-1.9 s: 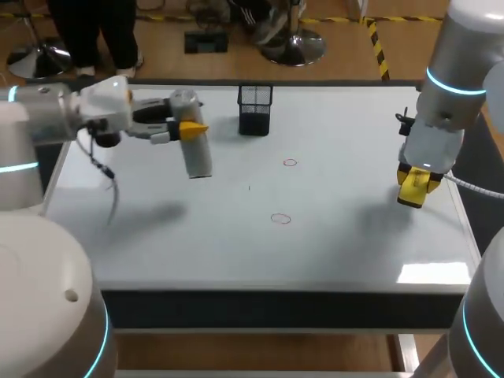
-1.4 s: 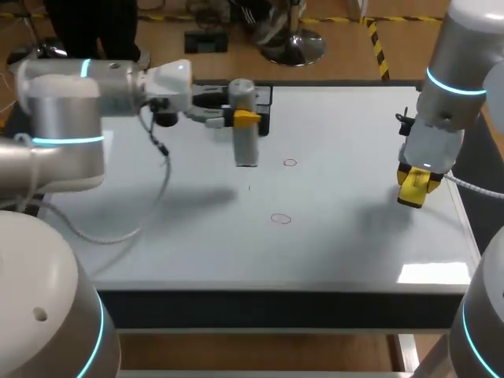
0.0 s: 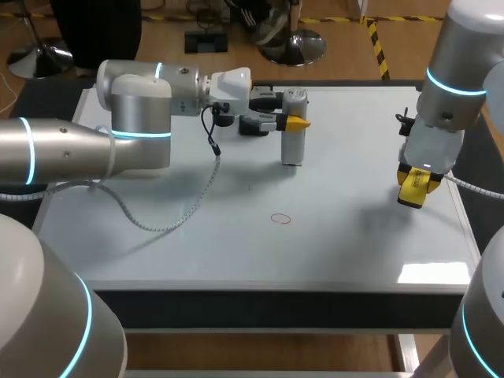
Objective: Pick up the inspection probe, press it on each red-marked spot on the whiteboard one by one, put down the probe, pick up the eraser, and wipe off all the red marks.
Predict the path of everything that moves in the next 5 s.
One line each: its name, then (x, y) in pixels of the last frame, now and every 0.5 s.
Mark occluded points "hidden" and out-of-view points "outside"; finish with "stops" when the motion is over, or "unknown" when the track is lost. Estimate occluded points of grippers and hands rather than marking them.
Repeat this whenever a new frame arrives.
grey inspection probe: (294, 127) (294, 128) (294, 124) (297, 100) (299, 76) (301, 53) (304, 42) stops
yellow whiteboard eraser: (415, 184) (415, 184) (415, 184) (415, 184) (415, 184) (415, 184) (415, 184) (415, 184) (413, 183) (391, 176) (340, 164)
robot's left gripper: (303, 110) (303, 113) (303, 113) (306, 99) (304, 64) (311, 34) (312, 22) stops
robot's right gripper: (416, 185) (416, 185) (416, 185) (416, 185) (416, 185) (416, 185) (416, 185) (416, 185) (416, 185) (394, 178) (340, 166)

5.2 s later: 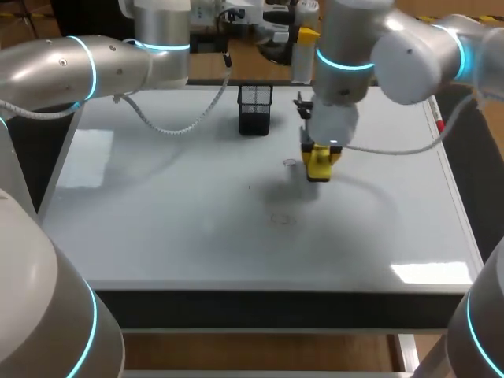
yellow whiteboard eraser: (320, 160) (289, 157) (285, 158) (282, 159) (294, 161) (316, 164) (343, 163) (381, 165) (397, 168) (408, 172) (414, 174)
robot's right gripper: (321, 161) (290, 157) (280, 156) (281, 159) (293, 162) (314, 166) (341, 163) (382, 165) (410, 173) (414, 175) (414, 175)

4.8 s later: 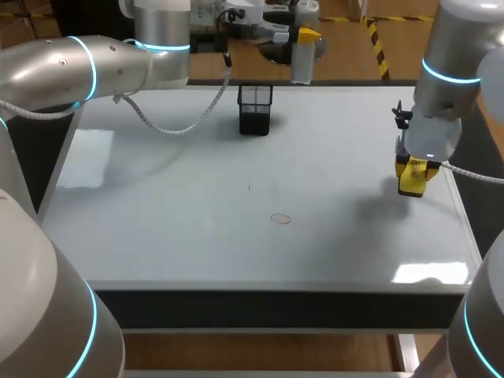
grey inspection probe: (304, 40) (308, 45) (301, 52) (291, 91) (281, 136) (278, 166) (281, 179) (282, 184) (283, 186) (281, 183) (269, 171)
robot's left gripper: (314, 24) (317, 28) (311, 35) (300, 73) (291, 121) (288, 152) (291, 165) (292, 173) (293, 173) (294, 173) (280, 158)

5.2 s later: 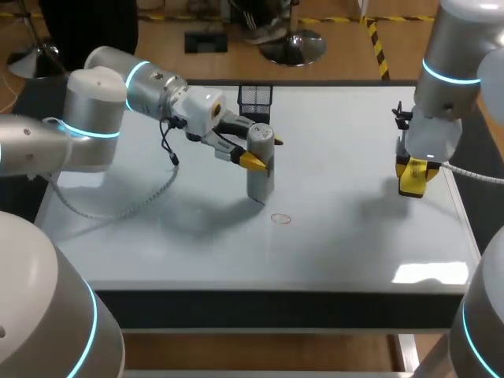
grey inspection probe: (261, 164) (230, 142) (204, 124) (190, 121) (181, 119) stops
yellow whiteboard eraser: (414, 174) (414, 174) (414, 174) (414, 174) (414, 174) (410, 175) (383, 182) (332, 192) (288, 203) (275, 210) (281, 213)
robot's left gripper: (269, 150) (237, 127) (210, 110) (193, 104) (186, 103) stops
robot's right gripper: (414, 175) (414, 175) (414, 175) (414, 175) (414, 175) (414, 175) (382, 182) (332, 192) (284, 206) (265, 211) (266, 216)

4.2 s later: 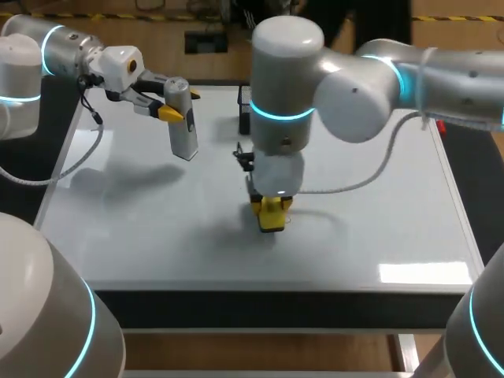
yellow whiteboard eraser: (272, 208) (277, 211) (283, 214) (289, 217) (301, 213) (309, 203) (315, 190) (321, 176) (327, 157) (330, 131) (325, 122)
robot's right gripper: (271, 209) (263, 212) (271, 217) (290, 219) (303, 218) (309, 202) (312, 199) (314, 190) (329, 158) (332, 132) (325, 120)

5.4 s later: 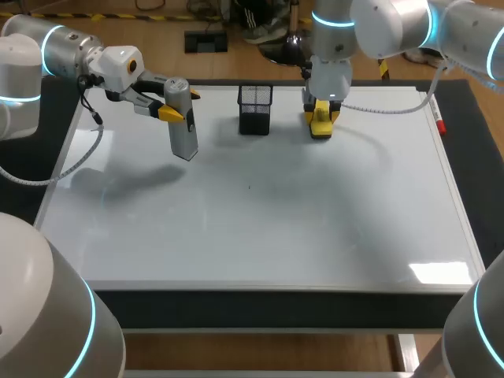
grey inspection probe: (181, 119) (181, 119) (181, 119) (181, 119) (181, 119) (181, 119) (183, 116) (189, 98) (202, 67) (224, 54) (243, 57)
robot's left gripper: (187, 103) (187, 103) (187, 103) (187, 103) (187, 103) (187, 103) (187, 103) (195, 79) (205, 48) (232, 34) (250, 39)
robot's right gripper: (322, 120) (322, 120) (330, 114) (356, 105) (378, 84) (385, 86) stops

